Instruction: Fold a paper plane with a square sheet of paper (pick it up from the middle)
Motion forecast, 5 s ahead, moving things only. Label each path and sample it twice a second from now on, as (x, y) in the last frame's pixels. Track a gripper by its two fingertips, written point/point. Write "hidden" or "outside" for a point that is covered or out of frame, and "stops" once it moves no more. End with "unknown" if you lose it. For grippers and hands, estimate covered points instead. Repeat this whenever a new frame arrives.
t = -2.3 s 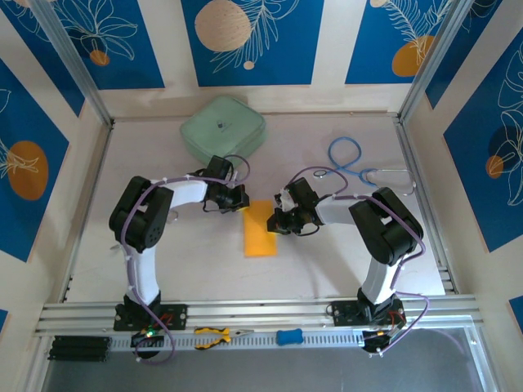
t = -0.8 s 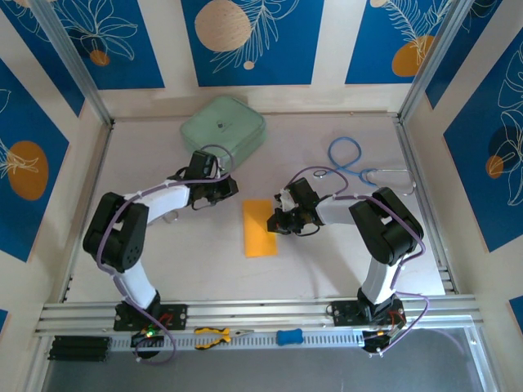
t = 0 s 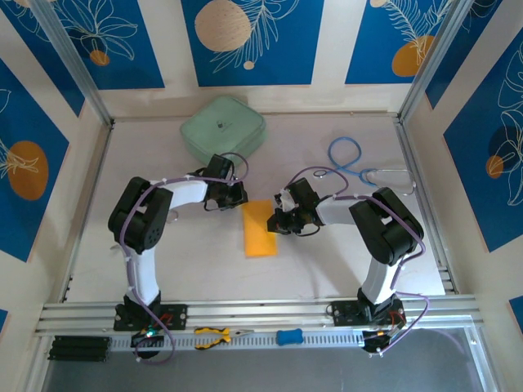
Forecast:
robot's left gripper: (244, 202)/(245, 201) (236, 194)/(238, 194) (252, 218)/(254, 217) (248, 225)/(250, 224) (249, 227)/(251, 227) (244, 233)/(246, 232) (252, 243)/(254, 243) (246, 258)/(248, 258) (243, 219)/(245, 219) (253, 209)/(255, 208) (250, 212)/(252, 212)
robot's right gripper: (269, 231)/(269, 231) (269, 231)/(269, 231) (269, 231)/(269, 231) (269, 231)/(269, 231) (269, 231)/(269, 231) (269, 231)/(269, 231) (269, 231)/(269, 231) (268, 231)/(269, 231) (272, 229)/(281, 231) (278, 245)/(288, 250) (274, 247)/(284, 252)

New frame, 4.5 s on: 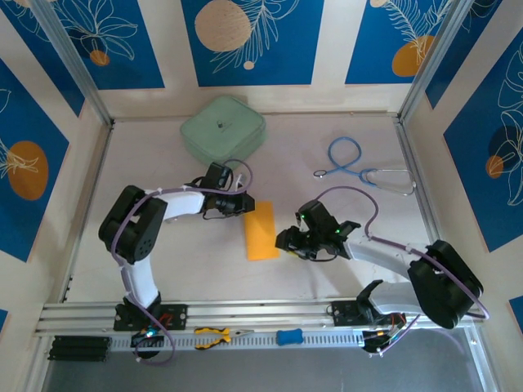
robot's left gripper: (253, 209)/(255, 208) (250, 212)/(252, 212) (250, 212)/(252, 212) (251, 212)/(253, 212) (250, 211)/(254, 210) (245, 204)/(252, 202) (247, 217)/(256, 219) (257, 240)/(270, 250) (270, 243)/(283, 261) (269, 241)/(279, 257) (275, 249)/(275, 249)
robot's right gripper: (278, 245)/(288, 250) (274, 247)/(284, 252) (271, 250)/(282, 255) (268, 239)/(276, 244) (266, 234)/(272, 238) (270, 233)/(271, 234) (272, 234)/(276, 236) (275, 229)/(276, 230) stops

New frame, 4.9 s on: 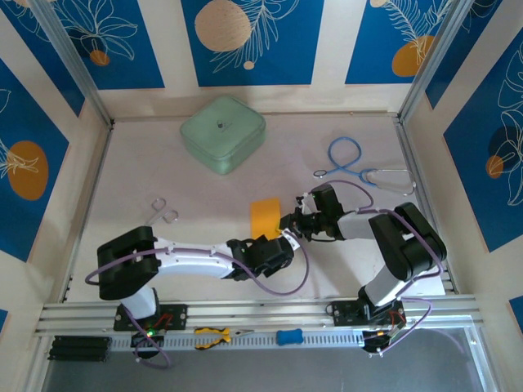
robot's left gripper: (274, 248)/(275, 250) (272, 244)/(273, 245) (268, 241)/(268, 242) (267, 240)/(269, 241) (266, 237)/(270, 239) (268, 237)/(269, 238) (269, 240)/(269, 240) (269, 240)/(269, 240) (272, 237)/(273, 237) stops
robot's right gripper: (277, 228)/(278, 229) (282, 223)/(288, 228) (280, 241)/(282, 242) (274, 244)/(275, 244) (274, 242)/(275, 243) (274, 242)/(275, 242) (274, 242)/(275, 242) (278, 250)/(278, 251) (286, 246)/(287, 246) (278, 240)/(280, 240) (277, 243)/(278, 243)

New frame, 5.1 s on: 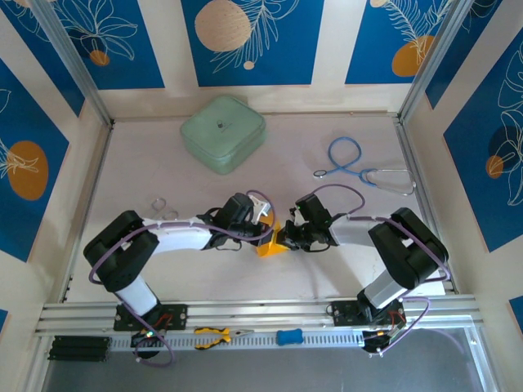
robot's left gripper: (272, 234)/(272, 235) (262, 232)/(263, 232) (258, 232)/(259, 233) stops
robot's right gripper: (277, 243)/(278, 243) (277, 243)/(278, 243) (277, 243)/(278, 243) (278, 243)/(278, 244) (278, 243)/(279, 244) (278, 244)/(279, 244) (278, 244)/(279, 244) (278, 244)/(279, 244) (278, 244)/(279, 244) (281, 243)/(282, 244) (271, 234)/(271, 234)

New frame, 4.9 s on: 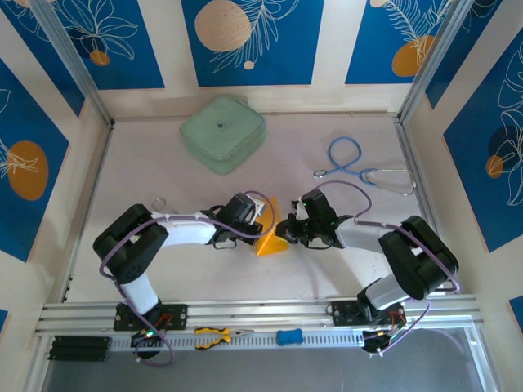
robot's right gripper: (275, 234)/(275, 234) (266, 235)/(266, 235) (264, 234)/(265, 234) (268, 238)/(268, 238) (271, 231)/(271, 231) (274, 232)/(275, 233) (274, 228)/(274, 228) (277, 225)/(278, 226) (281, 224)/(282, 225) (272, 232)/(272, 232) (272, 236)/(273, 236)

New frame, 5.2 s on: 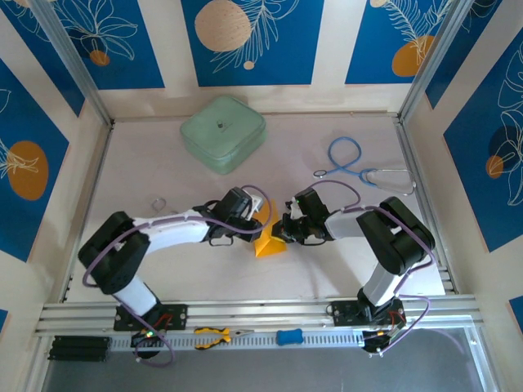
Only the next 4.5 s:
robot's left gripper: (254, 228)/(259, 230) (266, 233)/(267, 234) (269, 244)/(269, 244) (267, 247)/(268, 248) (263, 253)/(263, 253) (257, 260)/(258, 260) (267, 244)/(268, 244) (264, 249)/(265, 249) stops

